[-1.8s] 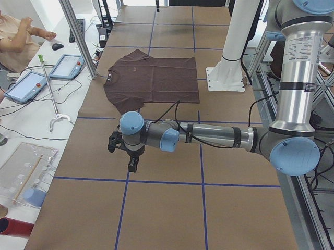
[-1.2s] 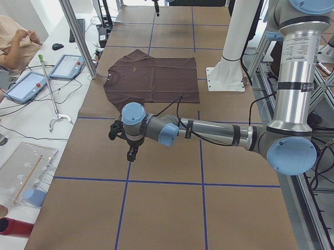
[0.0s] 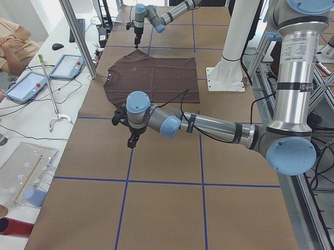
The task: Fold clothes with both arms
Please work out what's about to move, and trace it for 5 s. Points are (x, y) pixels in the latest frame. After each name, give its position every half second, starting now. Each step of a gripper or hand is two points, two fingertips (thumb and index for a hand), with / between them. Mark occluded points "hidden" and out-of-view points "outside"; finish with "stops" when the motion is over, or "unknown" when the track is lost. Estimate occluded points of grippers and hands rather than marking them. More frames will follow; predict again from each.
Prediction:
human hand on the left: (10, 39)/(14, 37) (8, 36)/(8, 34) (6, 33)/(3, 31) (8, 32)/(9, 30) (12, 31)/(16, 30) (20, 30)/(25, 32) (20, 31)/(25, 33) (17, 32)/(22, 34) (16, 32)/(21, 35) stops
robot's left gripper: (134, 145)/(141, 131) (134, 145)/(142, 130) (134, 145)/(142, 130) (134, 145)/(142, 130) (134, 145)/(142, 130) (134, 145)/(142, 130) (136, 130)/(143, 116) (134, 108)/(137, 95) (127, 112)/(129, 101) (125, 116)/(127, 109) (123, 117)/(124, 111)
robot's right gripper: (137, 48)/(139, 44) (136, 51)/(138, 47) (137, 51)/(138, 49) (136, 51)/(136, 51) (134, 53)/(134, 53) (131, 62)/(131, 62) (131, 67)/(132, 65) (139, 61)/(142, 57) (148, 53)/(152, 50) stops

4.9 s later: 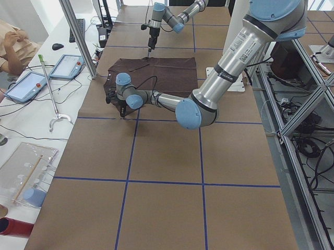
human hand on the left: (14, 32)/(19, 35) (10, 30)/(15, 33) (8, 29)/(12, 32) outside outside outside outside (15, 31)/(20, 33) stops
robot's left gripper: (123, 117)/(124, 111) (124, 115)/(124, 114) (123, 101)/(123, 101) (132, 84)/(132, 83) (133, 84)/(133, 84) (135, 80)/(134, 76) (149, 78)/(149, 69) (151, 79)/(150, 70) stops
robot's right gripper: (150, 52)/(153, 50) (150, 52)/(153, 50) (150, 52)/(153, 50) (150, 52)/(153, 50) (150, 53)/(154, 50) (152, 53)/(155, 51) (174, 59)/(177, 56) (191, 59)/(194, 55) (194, 59)/(197, 57) stops

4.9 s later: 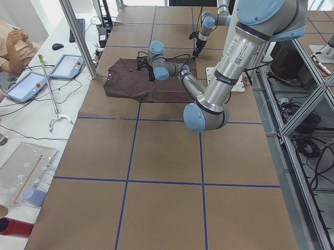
robot's left gripper: (151, 81)/(150, 71) (150, 82)/(149, 72) (152, 83)/(151, 73) (176, 89)/(173, 81) (193, 101)/(189, 93) (199, 105)/(195, 99) (200, 105)/(197, 100) (199, 102)/(198, 100) (199, 102)/(199, 101) (202, 104)/(198, 99) (202, 104)/(199, 100)

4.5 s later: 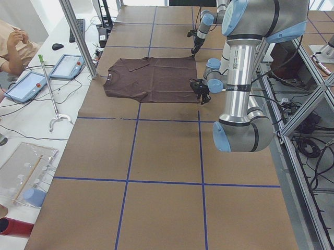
robot's left gripper: (202, 104)/(198, 99) (202, 104)/(199, 100) (202, 104)/(199, 100) (201, 102)/(201, 102) (199, 101)/(199, 101) (198, 101)/(198, 100) (200, 104)/(197, 98) (200, 105)/(197, 99) (199, 104)/(197, 102) (197, 102)/(197, 102) (199, 93)/(199, 93)

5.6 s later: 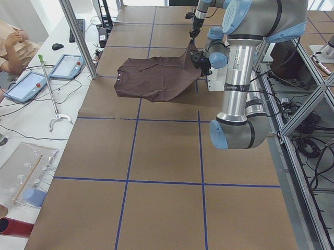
dark brown T-shirt: (159, 76) (152, 78) (145, 79) (142, 80) (141, 81) (140, 81) (140, 81) (140, 81) (140, 81) (143, 80) (147, 79)
robot's left gripper: (202, 76)/(202, 76) (167, 76)/(167, 76) (140, 87)/(140, 86) (130, 94)/(130, 93) (127, 97)/(127, 97) (127, 98)/(126, 94) (127, 96)/(126, 92) (126, 97)/(125, 93) (126, 97)/(125, 93) (126, 97)/(125, 92) (127, 93)/(126, 89)
robot's right gripper: (191, 43)/(192, 43) (169, 47)/(169, 46) (147, 50)/(147, 50) (134, 53)/(134, 53) (132, 55)/(133, 55) (134, 55)/(139, 53) (151, 56)/(156, 53) (158, 59)/(163, 56) (159, 60)/(163, 57) (161, 59)/(162, 58) (168, 57)/(168, 57)

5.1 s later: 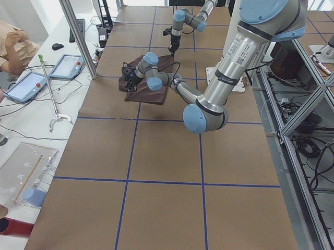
dark brown T-shirt: (148, 79) (161, 76) (174, 72) (181, 71) (181, 71) (181, 71) (181, 71) (181, 71) (178, 72) (173, 73) (170, 73)
robot's left gripper: (127, 92)/(126, 88) (138, 83)/(137, 78) (151, 79)/(150, 74) (164, 84)/(162, 79) (176, 90)/(173, 86) (180, 94)/(177, 90) (181, 96)/(177, 92) (180, 96)/(178, 93) (179, 93)/(179, 93) (163, 89)/(162, 89) (132, 84)/(132, 83)
robot's right gripper: (172, 57)/(172, 56) (195, 54)/(195, 54) (210, 54)/(210, 54) (205, 50)/(208, 48) (181, 42)/(189, 40) (174, 43)/(181, 41) stops

